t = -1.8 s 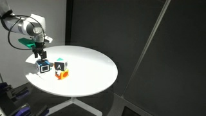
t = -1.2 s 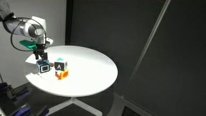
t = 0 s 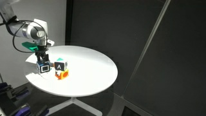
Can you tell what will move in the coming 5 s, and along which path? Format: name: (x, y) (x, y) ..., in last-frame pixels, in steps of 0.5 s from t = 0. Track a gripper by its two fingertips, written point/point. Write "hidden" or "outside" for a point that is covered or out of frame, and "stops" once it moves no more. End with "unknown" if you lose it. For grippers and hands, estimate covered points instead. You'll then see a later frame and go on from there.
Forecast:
blue and black soft cube with white square: (43, 66) (44, 67) (44, 67) (44, 67) (44, 64) (46, 57) (51, 51) (53, 49) stops
gripper: (45, 65)/(39, 61) (45, 65)/(40, 62) (45, 65)/(41, 63) (43, 65)/(42, 64) (43, 62)/(42, 61) (44, 55)/(44, 54) (50, 49)/(50, 48) (52, 46)/(52, 46) stops

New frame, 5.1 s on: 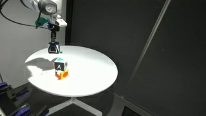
blue and black soft cube with white square: (54, 48) (55, 48) (56, 48) (57, 49) (59, 50) (59, 51) (60, 52) (61, 53) (62, 54) (62, 55) (61, 56)
gripper: (53, 46)/(53, 45) (54, 45)/(54, 45) (55, 46)/(55, 45) (56, 47)/(57, 46) (58, 48)/(58, 47) (58, 49)/(59, 48) (59, 50)/(60, 49) (60, 51)/(61, 50) (61, 51)/(62, 51) (61, 52)/(61, 52) (60, 54)/(62, 51)

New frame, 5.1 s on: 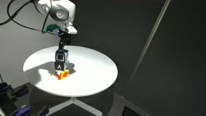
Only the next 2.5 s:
gripper: (60, 54)/(62, 51) (59, 53)/(61, 48) (57, 50)/(59, 45) (54, 47)/(52, 42) (51, 46)/(45, 42) (50, 42)/(42, 38)

